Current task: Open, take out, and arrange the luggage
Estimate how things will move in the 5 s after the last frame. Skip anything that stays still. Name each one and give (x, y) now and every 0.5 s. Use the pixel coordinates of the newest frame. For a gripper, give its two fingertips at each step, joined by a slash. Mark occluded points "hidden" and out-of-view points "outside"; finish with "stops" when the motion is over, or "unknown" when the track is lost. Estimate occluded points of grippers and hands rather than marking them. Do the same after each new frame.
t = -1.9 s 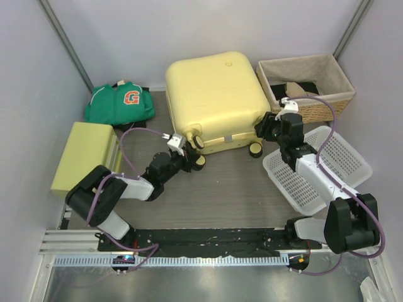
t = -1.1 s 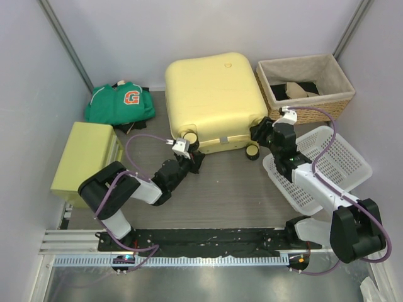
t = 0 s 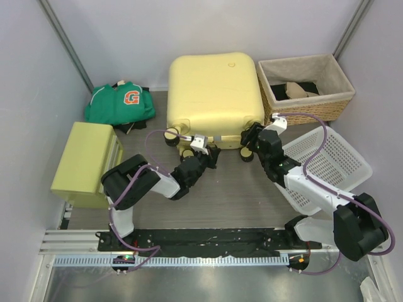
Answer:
yellow hard-shell suitcase: (215, 103) (213, 103) (207, 104) stops
robot's left gripper: (220, 149)/(220, 149) (224, 150)/(224, 150) (228, 153)/(229, 153) (230, 155)/(230, 155) (231, 158)/(233, 159) (223, 169)/(239, 185) (177, 145)/(199, 153) (143, 141)/(167, 141) (157, 143)/(166, 143) (149, 132)/(160, 132) (147, 127)/(169, 128)
robot's right gripper: (243, 134)/(254, 138) (239, 136)/(251, 139) (226, 142)/(238, 144) (225, 145)/(237, 146) (228, 148)/(241, 148) (226, 153)/(243, 151) (232, 144)/(256, 141) (232, 147)/(252, 144) (233, 147)/(247, 145) (221, 148)/(234, 147) (215, 149)/(235, 147)

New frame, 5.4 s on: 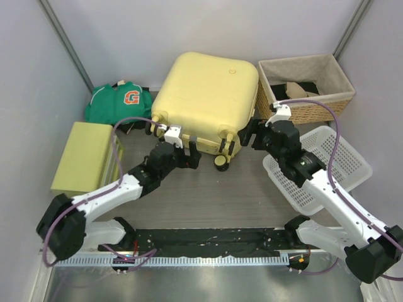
yellow hard-shell suitcase: (205, 106) (205, 106) (205, 106) (205, 106) (205, 106) (204, 105) (202, 104) (204, 107) (205, 109) (201, 108) (190, 106)
robot's left gripper: (181, 149)/(201, 153) (208, 151)/(223, 156) (216, 151)/(227, 154) (220, 151)/(222, 152) (221, 153)/(222, 153) (219, 154)/(219, 155) (214, 154)/(215, 154) (224, 159)/(224, 159) (229, 162)/(229, 163) (227, 162)/(227, 163) (232, 170)/(232, 170)
robot's right gripper: (239, 132)/(257, 134) (237, 140)/(253, 141) (235, 142)/(250, 143) (228, 148)/(243, 148) (229, 148)/(232, 148) (222, 150)/(226, 150) (215, 151)/(219, 152) (227, 149)/(240, 149) (233, 145)/(244, 145) (230, 143)/(235, 143) (212, 137)/(217, 137)

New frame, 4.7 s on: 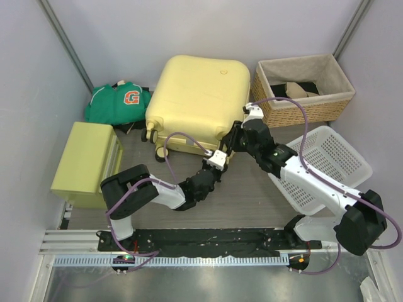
yellow hard-shell suitcase: (198, 107) (185, 105) (185, 105) (185, 105) (185, 105) (185, 105) (187, 105) stops
robot's left gripper: (222, 160)/(223, 160) (238, 178)/(239, 178) (224, 159)/(240, 175) (191, 140)/(212, 150) (196, 144)/(216, 150) (207, 151)/(219, 153) (216, 151)/(225, 150) (219, 150)/(227, 149) (222, 150)/(229, 147) (228, 148)/(235, 145) (230, 146)/(237, 143)
robot's right gripper: (224, 140)/(229, 140) (205, 138)/(210, 138) (214, 139)/(229, 137) (237, 144)/(253, 143) (213, 168)/(224, 165) (208, 162)/(216, 160) (207, 168)/(213, 166) (207, 163)/(214, 161) (210, 156)/(215, 154) (209, 154)/(215, 152) (211, 152)/(218, 150)

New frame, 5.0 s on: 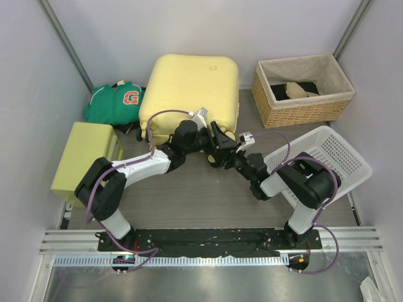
robot's left gripper: (230, 146)/(237, 143) (233, 142)/(239, 138) (232, 140)/(238, 136) (231, 138)/(237, 133) (229, 140)/(235, 135) (225, 143)/(231, 139) (225, 144)/(231, 139) (225, 144)/(231, 139) (225, 142)/(231, 138) stops
robot's right gripper: (211, 152)/(218, 150) (210, 150)/(217, 148) (210, 148)/(216, 146) (212, 144)/(213, 144) (214, 145)/(214, 145) (233, 145)/(233, 145) (214, 147)/(218, 147) (208, 150)/(215, 148) (207, 149)/(212, 147) stops

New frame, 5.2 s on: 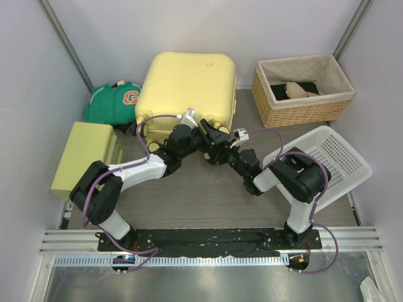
robot's left gripper: (224, 140)/(230, 135) (224, 138)/(230, 134) (225, 141)/(231, 136) (223, 145)/(229, 141) (225, 147)/(232, 144) (209, 138)/(224, 137) (150, 126)/(174, 127) (129, 134)/(152, 134) (145, 140)/(161, 140) (151, 143)/(163, 142) (152, 143)/(164, 142)
robot's right gripper: (205, 147)/(211, 146) (205, 145)/(205, 144) (211, 145)/(211, 145) (229, 141)/(229, 141) (226, 144)/(234, 144) (225, 150)/(237, 148) (220, 157)/(231, 155) (215, 164)/(225, 162) (214, 159)/(225, 157) (211, 152)/(221, 150) (214, 150)/(221, 149)

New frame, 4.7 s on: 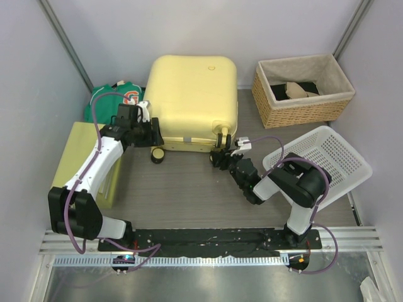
robot's right gripper: (212, 150)/(222, 149) (215, 150)/(218, 149) (218, 150)/(218, 150) (232, 144)/(233, 144) (222, 152)/(228, 151) (212, 152)/(220, 150) (213, 151)/(216, 150) (216, 148)/(216, 148) (227, 146)/(227, 146) (233, 143)/(233, 143) (233, 138)/(233, 138)

